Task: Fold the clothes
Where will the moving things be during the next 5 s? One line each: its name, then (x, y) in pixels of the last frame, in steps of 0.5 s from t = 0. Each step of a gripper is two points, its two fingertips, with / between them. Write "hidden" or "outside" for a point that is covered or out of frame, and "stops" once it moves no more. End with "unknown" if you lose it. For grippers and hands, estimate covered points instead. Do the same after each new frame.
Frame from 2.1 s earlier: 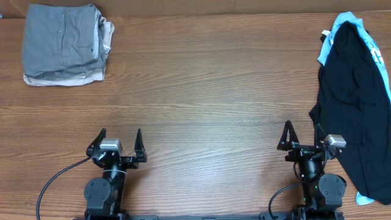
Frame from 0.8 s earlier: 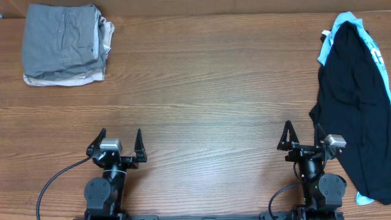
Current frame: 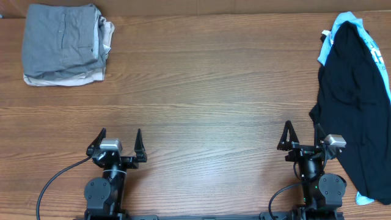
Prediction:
robot's left gripper: (106, 130)/(139, 130) (106, 130)/(139, 130) (106, 130)/(139, 130) (106, 130)/(139, 130) (106, 130)/(139, 130) (106, 130)/(139, 130) (106, 130)/(139, 130) (106, 130)/(139, 130) (106, 129)/(139, 130) (105, 121)/(140, 125) (100, 102)/(138, 107)
robot's right gripper: (288, 122)/(316, 125) (288, 122)/(316, 125) (288, 122)/(316, 125) (288, 122)/(316, 125) (288, 122)/(316, 125) (288, 122)/(316, 125) (288, 122)/(316, 125) (289, 121)/(317, 125) (292, 120)/(321, 124) (291, 120)/(322, 119) (296, 92)/(332, 94)

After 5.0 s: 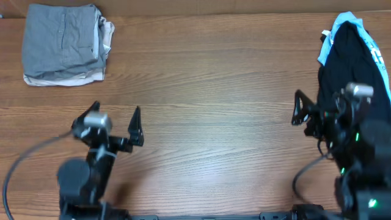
black t-shirt: (357, 112) (357, 112) (357, 112) (357, 112) (357, 112) (326, 114) (274, 117) (225, 119) (216, 119) stops
robot's left gripper: (100, 102)/(138, 107) (118, 83)/(150, 86) (133, 89)/(160, 90) (134, 86)/(161, 87) (135, 85)/(161, 86) (133, 60)/(154, 62) (99, 36)/(128, 35) (77, 40)/(108, 37) (124, 42)/(152, 49) (133, 56)/(160, 63) (131, 57)/(158, 64)
robot's right gripper: (296, 92)/(332, 94) (293, 58)/(326, 64) (349, 61)/(377, 78) (354, 80)/(374, 97) (351, 85)/(357, 90) (339, 85)/(339, 85) (240, 66)/(240, 66) (155, 117)/(171, 108) (219, 81)/(243, 84) (220, 98)/(237, 100) (220, 101)/(234, 102)

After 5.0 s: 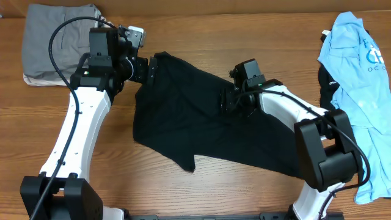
black t-shirt: (216, 119) (216, 119) (216, 114) (219, 107) (219, 110) (218, 110) (218, 110) (218, 110) (218, 110) (219, 110) (221, 108)
robot's left gripper: (131, 57)/(158, 64) (129, 57)/(156, 64) (127, 49)/(154, 56) (128, 51)/(154, 56) (133, 58)/(158, 64) (132, 61)/(158, 66) (130, 61)/(157, 67) (126, 61)/(155, 67) (125, 61)/(154, 67) (125, 61)/(154, 66) (125, 58)/(153, 63)
robot's right gripper: (220, 101)/(234, 102) (227, 101)/(227, 101) (230, 37)/(230, 37) (251, 3)/(251, 3) (239, 19)/(262, 23) (282, 40)/(315, 52) (329, 109)/(359, 139) (297, 137)/(318, 159) (292, 147)/(305, 162) (303, 153)/(303, 153) (323, 74)/(323, 74)

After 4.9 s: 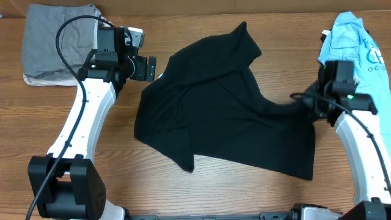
black t-shirt: (221, 109) (224, 107) (227, 105) (231, 103) (231, 103) (230, 103) (217, 96) (197, 86) stops
robot's left gripper: (125, 59)/(153, 64) (125, 57)/(153, 62) (129, 49)/(156, 54) (157, 42)/(180, 50) (167, 50)/(187, 59) (173, 60)/(182, 64) (160, 57)/(160, 57) (105, 55)/(129, 53) (101, 35)/(133, 34) (114, 31)/(154, 34) (135, 97)/(168, 96)
robot's right gripper: (317, 94)/(317, 94) (332, 38)/(332, 38) (321, 55)/(341, 74) (294, 60)/(318, 77) (292, 62)/(316, 79) (292, 63)/(316, 80) (292, 64)/(316, 81) (292, 64)/(316, 81) (301, 72)/(328, 91) (303, 103)/(333, 123) (282, 124)/(307, 142)

